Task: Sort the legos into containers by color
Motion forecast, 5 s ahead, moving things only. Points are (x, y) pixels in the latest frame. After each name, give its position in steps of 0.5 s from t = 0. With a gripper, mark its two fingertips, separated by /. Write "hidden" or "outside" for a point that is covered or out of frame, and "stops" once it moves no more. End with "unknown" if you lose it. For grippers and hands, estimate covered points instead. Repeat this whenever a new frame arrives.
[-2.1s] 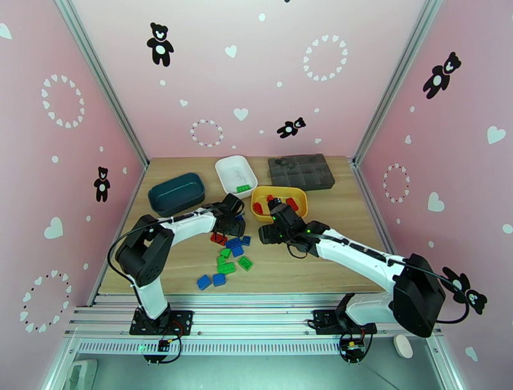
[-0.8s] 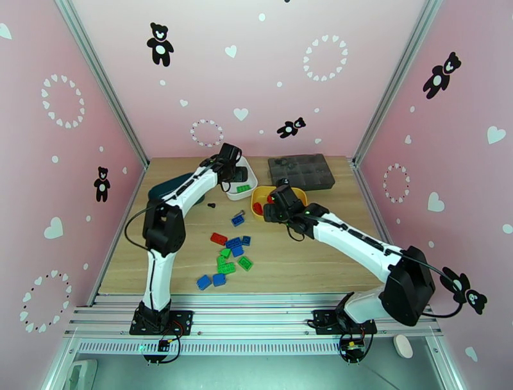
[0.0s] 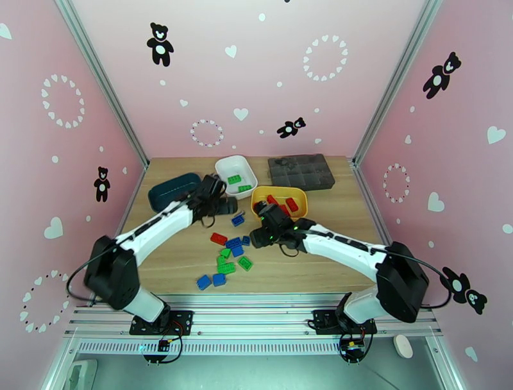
green rectangular lego brick: (245, 262) hidden hidden hidden hidden hidden (228, 181) stops
left gripper: (235, 200)/(235, 211) (211, 221)/(214, 231) (207, 226)/(211, 236) (212, 220)/(216, 230) (222, 188)/(226, 196) (218, 168)/(223, 176) (214, 184)/(219, 193) (221, 206)/(223, 216) (227, 227)/(227, 238) (232, 245)/(231, 256) (232, 244)/(231, 255)
right gripper: (252, 234)/(256, 246) (240, 262)/(246, 274) (239, 265)/(246, 275) (242, 261)/(249, 269) (242, 216)/(247, 225) (236, 176)/(238, 186) (234, 181)/(238, 192) (241, 205)/(245, 217) (247, 229)/(252, 242) (252, 249)/(257, 262) (252, 248)/(257, 261)

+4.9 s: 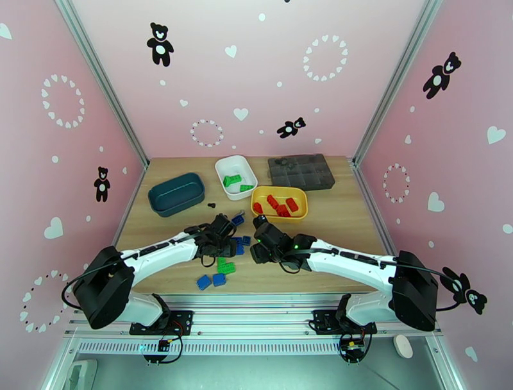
left gripper: (232, 244)/(232, 255) (232, 245)/(231, 255) (233, 239)/(232, 248) (235, 204)/(234, 213) (242, 172)/(242, 182) (241, 179)/(240, 191) (232, 217)/(231, 229) (230, 244)/(228, 256) (229, 254)/(228, 264) (229, 250)/(228, 258) (231, 230)/(231, 239)
right gripper: (252, 249)/(257, 262) (252, 247)/(258, 260) (254, 245)/(259, 258) (257, 233)/(260, 246) (256, 227)/(258, 240) (254, 230)/(257, 243) (252, 238)/(256, 250) (253, 242)/(257, 255) (254, 243)/(258, 256) (253, 243)/(258, 256) (252, 237)/(256, 250)

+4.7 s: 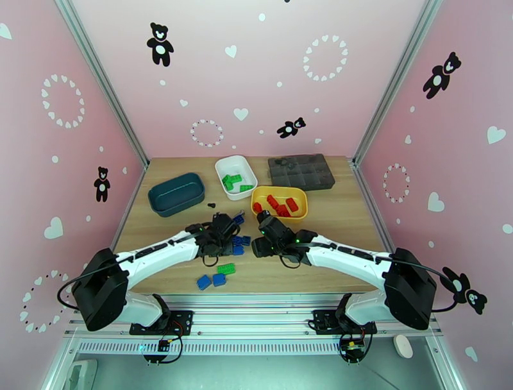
left gripper: (230, 245)/(228, 254) (233, 216)/(232, 226) (235, 188)/(236, 198) (237, 175)/(239, 185) (238, 221)/(236, 232) (236, 253)/(232, 266) (201, 213)/(205, 225) (193, 209)/(199, 220) (194, 209)/(200, 220) (195, 209)/(200, 220) (200, 212)/(205, 223)
right gripper: (252, 242)/(257, 255) (251, 233)/(254, 245) (249, 223)/(252, 236) (249, 219)/(251, 232) (257, 239)/(261, 251) (265, 254)/(270, 267) (239, 279)/(249, 289) (224, 271)/(235, 282) (224, 267)/(234, 277) stops

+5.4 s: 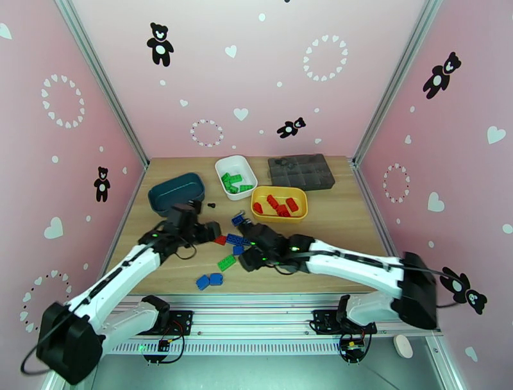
long green lego brick: (227, 262) (227, 262) (227, 262) (226, 263) (226, 263) (227, 258) (227, 252) hidden (240, 181) stops
left gripper: (216, 225)/(219, 237) (237, 256)/(233, 268) (230, 257)/(233, 267) (225, 258)/(233, 267) (226, 259)/(232, 267) (226, 255)/(232, 263) (228, 226)/(233, 235) (232, 170)/(233, 179) (239, 166)/(239, 177) (234, 187)/(234, 200) (229, 231)/(229, 244)
right gripper: (240, 258)/(248, 270) (255, 258)/(261, 272) (257, 257)/(263, 271) (258, 256)/(264, 269) (260, 255)/(265, 269) (261, 255)/(266, 269) (261, 245)/(266, 258) (264, 218)/(265, 231) (264, 218)/(266, 231) (262, 222)/(264, 234) (257, 233)/(260, 245)

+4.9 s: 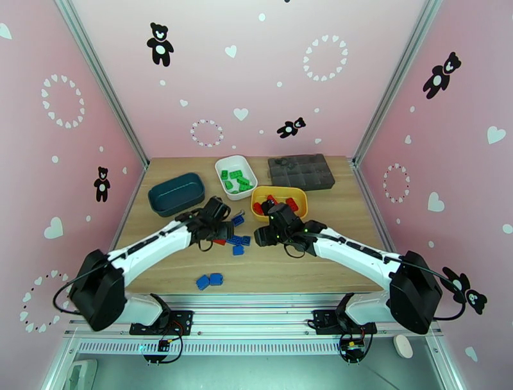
blue square lego brick: (203, 282) (203, 282) hidden hidden hidden hidden hidden hidden (186, 192) stops
blue square lego brick: (216, 279) (216, 279) (216, 279) (216, 279) (219, 273) (223, 266) (223, 266) (223, 266) (223, 266) (223, 266) hidden
left gripper: (231, 225)/(231, 238) (223, 255)/(223, 269) (214, 274)/(213, 289) (212, 281)/(211, 296) (216, 274)/(215, 287) (220, 267)/(219, 278) (203, 219)/(204, 229) (191, 182)/(193, 192) (190, 181)/(193, 193) (205, 216)/(209, 228) (222, 247)/(225, 259)
right gripper: (256, 232)/(260, 244) (258, 236)/(261, 249) (259, 238)/(262, 250) (260, 237)/(263, 250) (261, 236)/(264, 249) (262, 236)/(265, 249) (245, 232)/(249, 245) (214, 223)/(219, 235) (216, 228)/(221, 240) (228, 247)/(235, 259) (243, 251)/(250, 264)

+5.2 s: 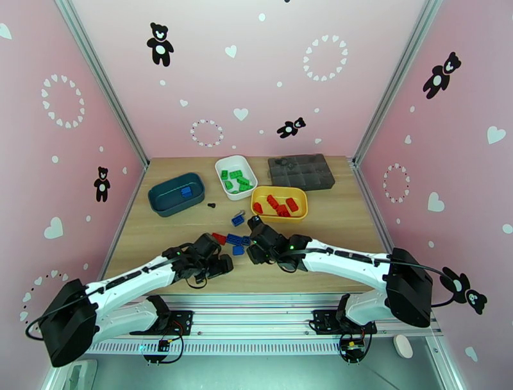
left gripper: (228, 257)/(231, 270) (239, 255)/(240, 266) (244, 258)/(244, 267) (233, 242)/(232, 251) (194, 196)/(196, 206) (185, 177)/(188, 188) (205, 192)/(207, 202) (236, 221)/(235, 233) (246, 223)/(243, 235) (251, 218)/(245, 229) (250, 219)/(245, 228)
right gripper: (248, 250)/(255, 262) (256, 249)/(261, 262) (265, 249)/(270, 262) (254, 247)/(259, 260) (218, 231)/(223, 243) (220, 230)/(225, 242) (238, 232)/(242, 244) (257, 234)/(260, 246) (261, 237)/(264, 250) stops

